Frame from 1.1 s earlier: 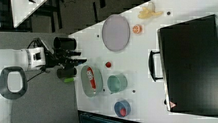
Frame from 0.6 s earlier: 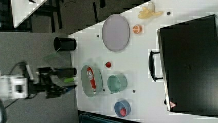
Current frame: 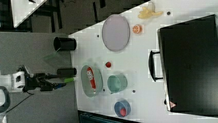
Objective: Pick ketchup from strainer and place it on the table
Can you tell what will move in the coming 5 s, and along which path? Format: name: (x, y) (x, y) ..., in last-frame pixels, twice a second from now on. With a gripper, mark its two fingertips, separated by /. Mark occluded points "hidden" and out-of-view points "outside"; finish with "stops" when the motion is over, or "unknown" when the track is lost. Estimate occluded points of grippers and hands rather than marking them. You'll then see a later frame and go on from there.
red ketchup bottle: (91, 78) (91, 78) (91, 78) (91, 78) (91, 78) (91, 78) (91, 79) (81, 77) (64, 72) (85, 59) (113, 48)
black two-finger gripper: (63, 76)/(66, 84) (60, 82)/(67, 87) (67, 83)/(74, 85) (78, 83)/(84, 84) (83, 82)/(88, 83) (87, 80)/(92, 81) (89, 80)/(94, 80) (79, 78)/(85, 79) (61, 74)/(69, 74) (82, 62)/(90, 62) (110, 52)/(118, 52)

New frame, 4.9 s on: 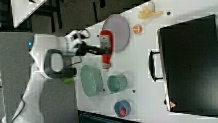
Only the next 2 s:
red ketchup bottle: (107, 48) (125, 52) (127, 63) (130, 66) (133, 65)
black two-finger gripper: (103, 52)/(111, 52) (122, 56)/(130, 56) (125, 66)/(132, 66) stops

